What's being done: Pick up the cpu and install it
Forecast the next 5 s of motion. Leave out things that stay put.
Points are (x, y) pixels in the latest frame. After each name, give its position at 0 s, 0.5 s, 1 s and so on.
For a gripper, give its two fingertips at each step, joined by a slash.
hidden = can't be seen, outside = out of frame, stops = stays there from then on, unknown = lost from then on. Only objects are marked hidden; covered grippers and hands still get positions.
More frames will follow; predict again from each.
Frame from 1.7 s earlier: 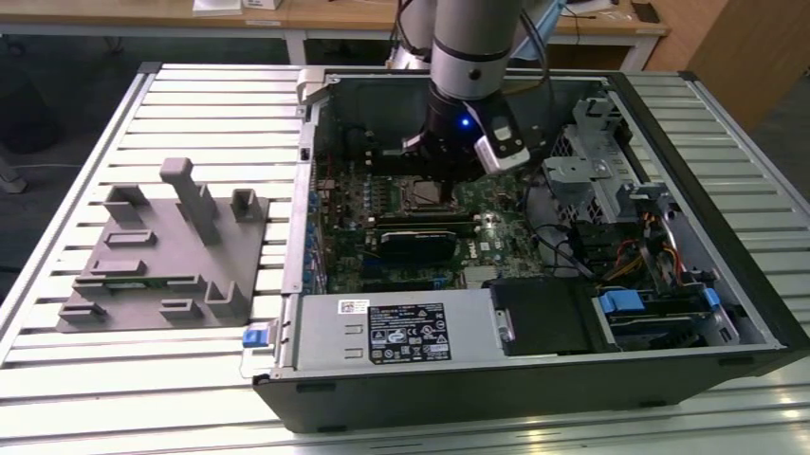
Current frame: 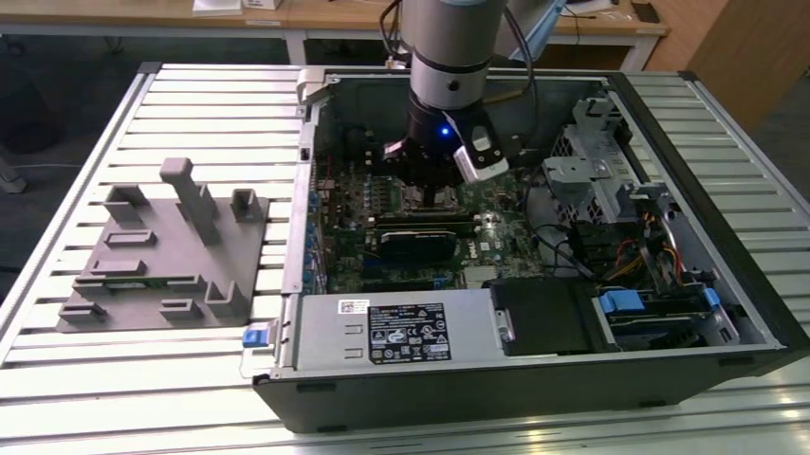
gripper: (428, 209)/(427, 209) (428, 209)/(427, 209) (424, 212)/(424, 212) (420, 215)/(420, 215) (420, 218)/(419, 218) (419, 219)/(419, 219) (416, 220)/(415, 220) (412, 219)/(411, 219) stops

